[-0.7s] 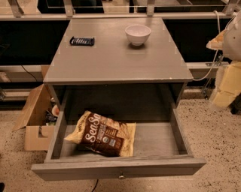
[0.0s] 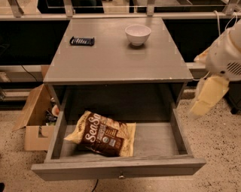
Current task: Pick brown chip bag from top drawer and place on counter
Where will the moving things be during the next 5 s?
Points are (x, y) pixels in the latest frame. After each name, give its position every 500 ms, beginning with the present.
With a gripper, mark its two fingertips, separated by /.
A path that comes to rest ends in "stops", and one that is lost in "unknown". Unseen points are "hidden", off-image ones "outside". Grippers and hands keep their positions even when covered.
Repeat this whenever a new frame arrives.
brown chip bag: (104, 134) (104, 134) (104, 134) (104, 134) (104, 134) (103, 134) (103, 134) (102, 135) (98, 134) (99, 125) (118, 109)
robot gripper: (191, 117)/(197, 94) (171, 124)/(177, 102) (150, 130)/(157, 110) (132, 140)/(139, 121) (120, 146)/(127, 128) (111, 148)/(117, 130) (105, 151)/(112, 133) (101, 152)/(108, 135) (102, 145)/(106, 135) (107, 133)/(109, 128) (127, 119)/(129, 114)

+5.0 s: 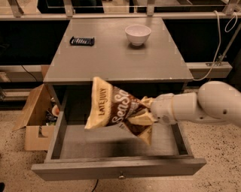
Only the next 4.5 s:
brown chip bag: (118, 109) (130, 103) (128, 86) (120, 65) (110, 47) (108, 46) stops
robot gripper: (127, 119)/(129, 114) (138, 113)/(140, 108) (137, 97)/(139, 92) (129, 76)/(131, 71) (119, 58)/(120, 53) (115, 54)/(117, 50) (112, 54)/(114, 49) (112, 54)/(114, 49) (112, 56)/(114, 47) (112, 57)/(115, 43)

